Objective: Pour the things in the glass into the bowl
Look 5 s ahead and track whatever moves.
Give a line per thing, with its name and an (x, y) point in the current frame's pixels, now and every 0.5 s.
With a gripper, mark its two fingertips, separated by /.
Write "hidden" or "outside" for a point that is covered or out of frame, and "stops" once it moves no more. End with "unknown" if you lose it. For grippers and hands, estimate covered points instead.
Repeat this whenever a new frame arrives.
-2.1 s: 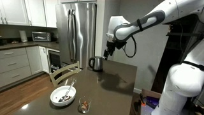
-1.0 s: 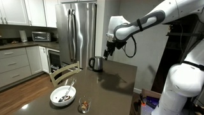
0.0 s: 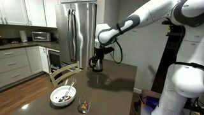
gripper: (101, 63)/(95, 67) (93, 69)/(87, 72) (91, 73)/(86, 77) (91, 79)/(85, 84) (93, 87)/(88, 92) (93, 87)/(88, 92) (92, 88)/(87, 94) (91, 89)/(86, 96) (91, 92)/(86, 99) (90, 96)/(88, 99) (89, 97)/(88, 97)

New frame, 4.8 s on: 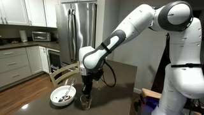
clear drinking glass: (86, 102) (85, 100) (84, 98) (85, 96) (84, 92) (81, 87) (79, 85) (76, 83) (74, 82) (72, 80) (70, 79)
mixed nuts and candy: (86, 104) (85, 102) (84, 100) (84, 98) (84, 94) (82, 89) (79, 86) (77, 84) (75, 82) (73, 80) (71, 79)
gripper: (89, 97)/(88, 98) (88, 96)/(88, 96) (87, 94)/(87, 94) (87, 93)/(87, 93) (87, 88)/(87, 88) (83, 83)/(83, 84) (81, 81)/(80, 82) (80, 76)/(80, 77) (77, 77)/(76, 78) (74, 75)/(74, 75) (72, 73)/(72, 74)

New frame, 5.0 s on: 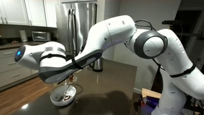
clear drinking glass: (70, 79) hidden hidden hidden (65, 80) (66, 78) (66, 77) (66, 76) (64, 76) (62, 74) (62, 72)
mixed nuts and candy: (71, 79) hidden hidden hidden (67, 81) (68, 78) (68, 77) (67, 76) (65, 76) (63, 74) (63, 73)
gripper: (72, 73)/(72, 74) (73, 74)/(73, 74) (72, 72)/(71, 72) (69, 75)/(69, 76) (66, 76)/(66, 76) (67, 72)/(67, 73) (67, 71)/(67, 72) (66, 71)/(66, 72) (64, 70)/(64, 71) (62, 72)/(61, 73) (62, 70)/(62, 70)

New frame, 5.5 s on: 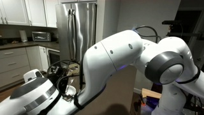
clear drinking glass: (62, 71) (64, 71) (65, 70) (65, 70) (65, 69) (66, 69) (66, 70) (66, 71) (66, 73) (66, 70) (66, 68)
mixed nuts and candy: (63, 72) (64, 71) (66, 71) (66, 72) (66, 72) (67, 72) (67, 72) (67, 73) (67, 74) (67, 72) (68, 69)
gripper: (65, 68)/(65, 69) (66, 69)/(66, 69) (67, 67)/(67, 68) (68, 67)/(68, 67) (68, 67)/(68, 67) (69, 67)/(69, 67) (69, 68)/(69, 68) (68, 71)/(68, 71) (68, 73)/(68, 74) (70, 70)/(70, 71) (68, 67)/(68, 68)

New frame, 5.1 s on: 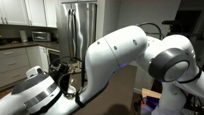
clear drinking glass: (66, 68) (67, 66) (67, 65) (67, 65) (68, 67) (67, 71) (67, 74) (66, 73) (66, 67) (66, 64) (67, 63)
mixed nuts and candy: (68, 69) (68, 67) (68, 66) (68, 66) (68, 68) (68, 72) (68, 75) (67, 75) (66, 68) (67, 66) (67, 65)
gripper: (68, 67)/(68, 67) (67, 64)/(67, 65) (67, 63)/(67, 63) (68, 62)/(67, 63) (67, 65)/(67, 65) (67, 69)/(67, 70) (68, 74)/(68, 75) (70, 72)/(70, 72) (69, 64)/(69, 65) (68, 61)/(68, 62) (67, 60)/(67, 60)

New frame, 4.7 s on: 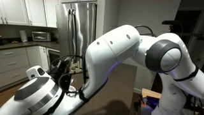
clear drinking glass: (67, 64) (66, 63) (66, 62) (66, 61) (66, 63) (68, 68) (69, 72) (71, 75) (73, 76) (76, 76) (79, 76)
mixed nuts and candy: (67, 65) (67, 66) (66, 70) (65, 96) hidden hidden hidden hidden (64, 98) stops
gripper: (68, 61)/(68, 61) (66, 59)/(66, 60) (65, 59)/(65, 59) (65, 58)/(65, 59) (66, 60)/(66, 60) (66, 66)/(66, 66) (68, 71)/(68, 71) (71, 73)/(71, 74) (75, 71)/(75, 72) (79, 71)/(78, 72) (82, 74)/(81, 74)

